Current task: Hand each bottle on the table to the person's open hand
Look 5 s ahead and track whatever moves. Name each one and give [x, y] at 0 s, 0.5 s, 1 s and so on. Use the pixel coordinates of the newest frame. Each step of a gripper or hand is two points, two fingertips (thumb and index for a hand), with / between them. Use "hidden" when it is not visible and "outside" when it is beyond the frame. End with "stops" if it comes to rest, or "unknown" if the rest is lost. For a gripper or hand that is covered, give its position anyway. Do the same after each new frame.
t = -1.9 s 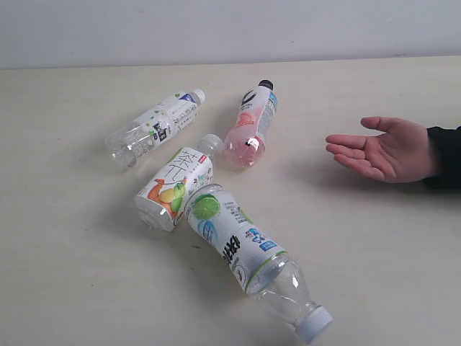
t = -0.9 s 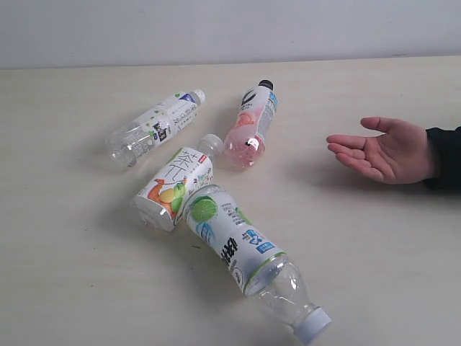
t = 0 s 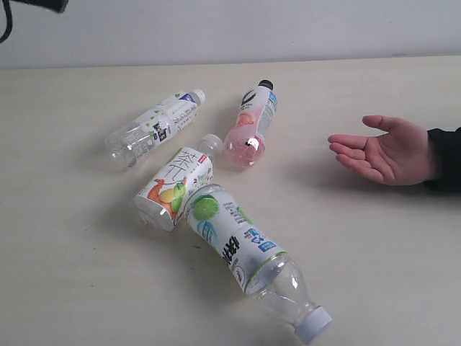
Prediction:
clear bottle with white and blue label: [154, 128] [154, 128] [154, 128] [154, 128] [154, 128] [154, 128] [158, 128] [147, 90] [198, 82] [293, 100] [387, 118]
person's hand: [363, 120]/[328, 139] [364, 115]/[328, 130] [365, 115]/[328, 131] [367, 117]/[330, 135] [368, 119]/[332, 139] [369, 118]/[334, 138] [368, 121]/[333, 141] [365, 127]/[331, 146] [366, 132]/[332, 150] [369, 135]/[334, 153] [371, 138]/[337, 156]
robot's left gripper: outside [80, 27]/[80, 27] [142, 67]/[155, 78] [138, 83]/[175, 117] [140, 119]/[172, 153] [142, 123]/[173, 158] [146, 128]/[164, 151] [133, 74]/[165, 91] [161, 104]/[207, 104] [339, 142]/[400, 119] [427, 151]/outside

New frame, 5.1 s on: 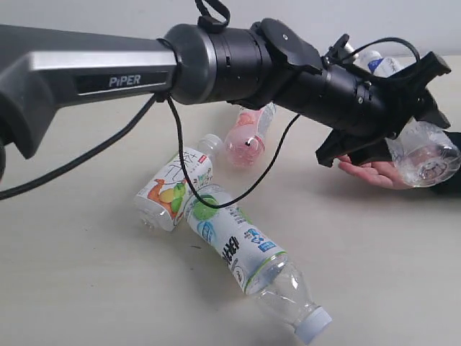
clear bottle with white and blue label: [406, 122] [400, 152] [390, 147] [392, 154] [395, 159] [398, 159] [404, 160] [446, 107] hidden hidden hidden
person's hand: [372, 138]/[337, 157] [377, 143]/[346, 164] [375, 140]/[342, 163] [375, 140]/[343, 165] [375, 140]/[344, 166] [375, 139]/[346, 161] [377, 134]/[351, 156] [420, 96]/[411, 130] outside outside [398, 82]/[371, 81]
robot's left gripper: [421, 164]/outside [412, 195]/[459, 167] [401, 187]/[443, 160] [400, 197]/[443, 172] [403, 201]/[456, 173] [401, 204]/[460, 174] [399, 209]/[460, 181] [401, 164]/[418, 159] [329, 113]/[330, 113] [220, 73]/[220, 73] [167, 27]/[168, 27]

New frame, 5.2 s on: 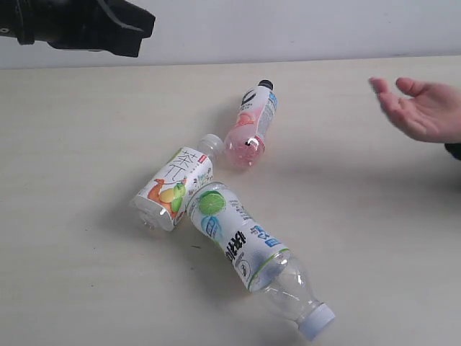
tea bottle with fruit label: [177, 184] [177, 184] [177, 184] [177, 184] [177, 184] [177, 184] [177, 184] [177, 184] [175, 184] [173, 184] [161, 167]
pink bottle with black cap: [251, 126] [251, 126] [251, 126] [251, 126] [251, 126] [251, 126] [251, 126] [252, 126] [255, 127] [260, 127] [275, 127]
person's hand: [398, 82]/[371, 81] [375, 107]/[339, 115] [381, 100]/[346, 107] [383, 99]/[348, 106] [381, 103]/[346, 110] [381, 104]/[348, 109] [380, 105]/[350, 110] [379, 107]/[350, 112] stops
robot's left gripper: [166, 26]/[167, 26] [166, 25]/[166, 25] [178, 30]/[178, 31] [160, 47]/[160, 47] [177, 102]/[219, 127] [185, 119]/[227, 145] [190, 132]/[230, 156] [190, 143]/[228, 167] [189, 153]/[227, 177] [192, 164]/[221, 182] [174, 157]/[203, 177]

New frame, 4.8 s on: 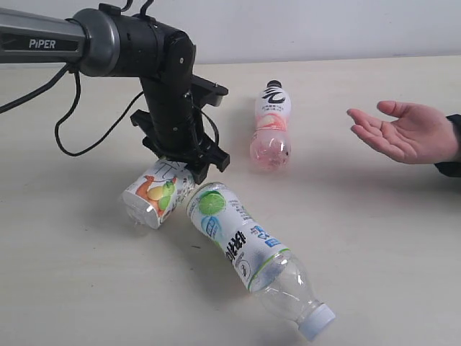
tea bottle with fruit label: [167, 183] [151, 143] [156, 96] [229, 108] [359, 65] [441, 54] [427, 92] [413, 130] [408, 133] [407, 133] [413, 130]
pink bottle with black cap: [272, 127] [281, 127] [287, 128] stops
person's hand: [377, 106]/[347, 112] [375, 108]/[345, 115] [373, 109]/[343, 120] [374, 111]/[345, 123] [375, 116]/[346, 130] [375, 116]/[346, 131] [376, 117]/[346, 132] [377, 118]/[346, 133] [377, 118]/[346, 132] [375, 117]/[341, 133] [374, 114]/[336, 138]
robot's left gripper: [183, 163]/[212, 182] [168, 122]/[200, 142] [170, 60]/[211, 73] [244, 75]/[291, 89] [380, 19]/[454, 28] [454, 25]/outside [425, 102]/outside [413, 125]/[458, 99] [405, 129]/[448, 105] [397, 127]/[444, 104] [390, 129]/[451, 100]

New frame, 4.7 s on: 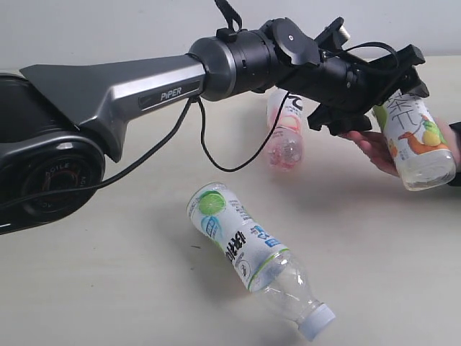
tea bottle with fruit label: [412, 132] [414, 129] [434, 99] hidden hidden hidden hidden hidden hidden hidden hidden
person's hand: [375, 115]/[338, 134] [374, 114]/[335, 140] [409, 92]/[377, 107] outside outside outside outside outside outside outside outside
robot's left gripper: [391, 129]/[451, 100] [388, 126]/[448, 96] [370, 86]/[433, 57] [382, 71]/[386, 70] [316, 88]/[317, 88] [258, 92]/[259, 92] [260, 83]/[260, 83] stops

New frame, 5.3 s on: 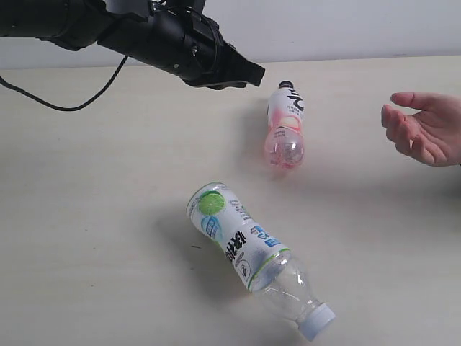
person's hand: [392, 98]/[384, 107] [387, 96]/[361, 121] [385, 97]/[361, 119] [382, 97]/[361, 118] [382, 97]/[354, 120] [382, 98]/[352, 121] [382, 99]/[352, 123] [382, 100]/[353, 124] stops
robot's left gripper: [261, 83]/[262, 83] [261, 83]/[262, 83] [261, 83]/[262, 83] [262, 82]/[263, 82] [326, 56]/[326, 56] [284, 58]/[285, 59] [309, 90]/[310, 90] [291, 98]/[333, 111] [287, 107]/[334, 121] [282, 115]/[328, 129] [278, 119]/[322, 133]

